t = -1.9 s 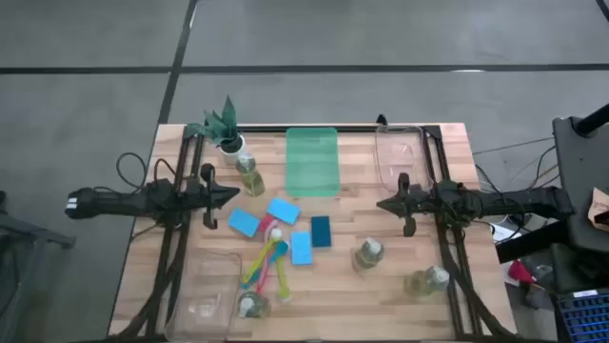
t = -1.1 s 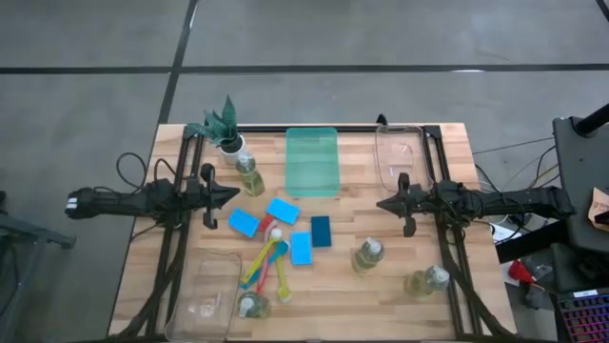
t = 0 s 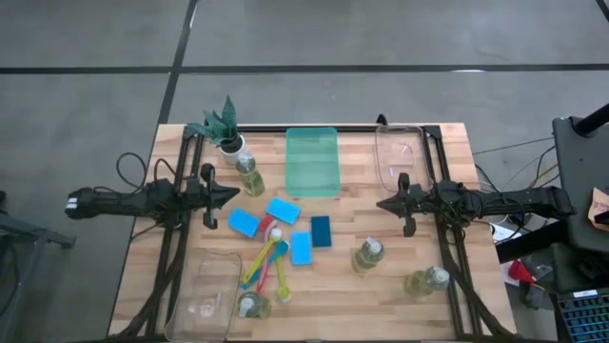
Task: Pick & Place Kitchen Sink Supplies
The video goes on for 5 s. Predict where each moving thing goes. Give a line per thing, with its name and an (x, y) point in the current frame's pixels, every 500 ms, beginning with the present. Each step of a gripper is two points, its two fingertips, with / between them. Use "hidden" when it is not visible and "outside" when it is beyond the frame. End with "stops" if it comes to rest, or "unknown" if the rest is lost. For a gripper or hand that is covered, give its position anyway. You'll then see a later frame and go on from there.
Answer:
robot's right gripper: (376, 204)/(376, 204) (380, 199)/(380, 199) (396, 191)/(396, 191) (375, 199)/(371, 194) (359, 219)/(361, 208) (369, 241)/(375, 228) (367, 251)/(373, 236) (371, 250)/(377, 235) (376, 253)/(382, 239) stops

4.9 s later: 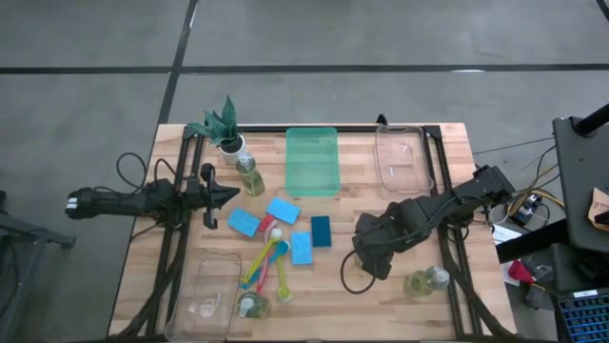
yellow soap pump bottle: (367, 255) (365, 248) (350, 212) (353, 165) (375, 126) (396, 114) (408, 134) (415, 148) stops
robot's right gripper: (377, 250)/(380, 243) (374, 242)/(377, 235) (360, 207)/(363, 202) (363, 154)/(368, 150) (388, 116)/(394, 113) (410, 107)/(416, 106) (416, 128)/(422, 126) stops

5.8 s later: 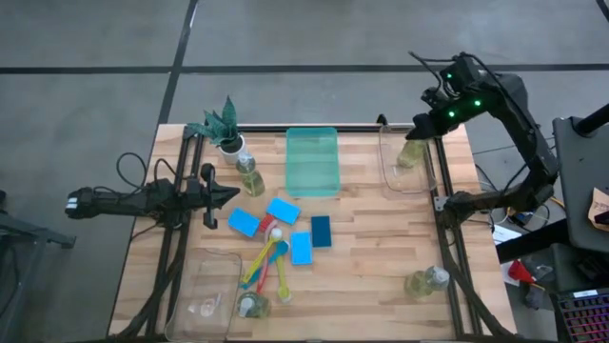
yellow soap pump bottle: (425, 281) (425, 281) (425, 281) (425, 281) (425, 281) (425, 281) (425, 281) (425, 281) (425, 281) (423, 279) (414, 268)
robot's right gripper: (405, 139)/(410, 138) (420, 169)/(422, 165) (420, 208)/(423, 202) (423, 246)/(427, 240) (447, 273)/(452, 268) (446, 281)/(452, 274) (442, 283)/(454, 271) (437, 287)/(447, 273) (436, 285)/(446, 272) (438, 282)/(444, 273) (436, 278)/(440, 272)

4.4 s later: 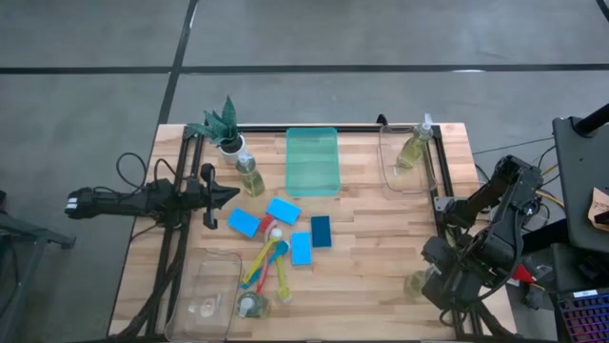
yellow soap pump bottle: (425, 281) (416, 271) (407, 260) (398, 243) (391, 202) (387, 161) (398, 156) (403, 160) (410, 165) (419, 169) (422, 171)
robot's right gripper: (437, 283)/(445, 273) (437, 279)/(441, 273) (423, 267)/(428, 261) (408, 238)/(412, 233) (405, 204)/(409, 201) (408, 151)/(413, 149) (414, 136)/(420, 134) (412, 140)/(418, 138) (419, 144)/(425, 142) (432, 152)/(438, 150) (429, 156)/(435, 154)

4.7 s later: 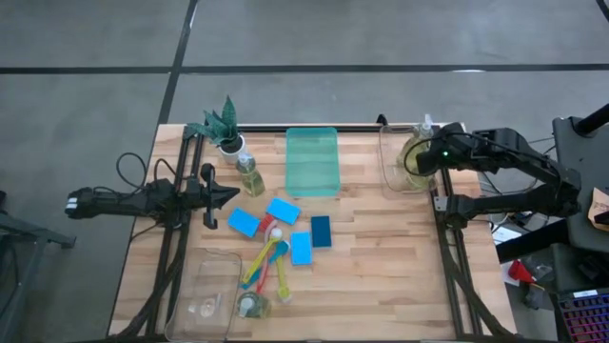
robot's right gripper: (431, 154)/(437, 152) (428, 159)/(434, 156) (427, 159)/(435, 156) (427, 155)/(434, 152) (432, 143)/(437, 141) (425, 146)/(428, 145) (414, 152)/(414, 152) (400, 162)/(400, 162) (373, 184)/(373, 184) (349, 210)/(349, 210) (325, 234)/(325, 232)

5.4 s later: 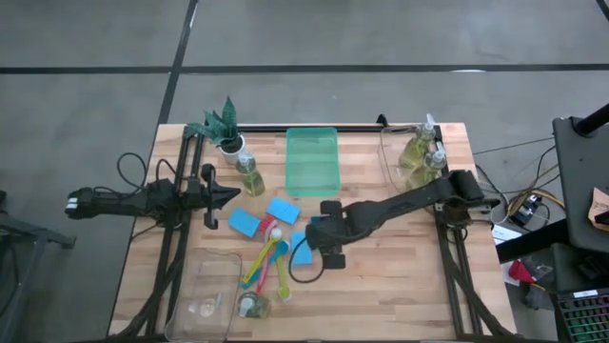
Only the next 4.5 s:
dark blue sponge: (321, 232) (321, 232) (321, 232) (320, 232) (320, 232) (316, 228) (311, 195) (309, 168) (311, 162) (315, 164)
robot's right gripper: (321, 244)/(321, 233) (324, 249)/(323, 237) (324, 250)/(323, 238) (323, 245)/(322, 242) (321, 243)/(321, 243) (319, 238)/(319, 238) (316, 209)/(316, 209) (311, 178)/(311, 178) (312, 174)/(312, 174) (315, 173)/(315, 173)

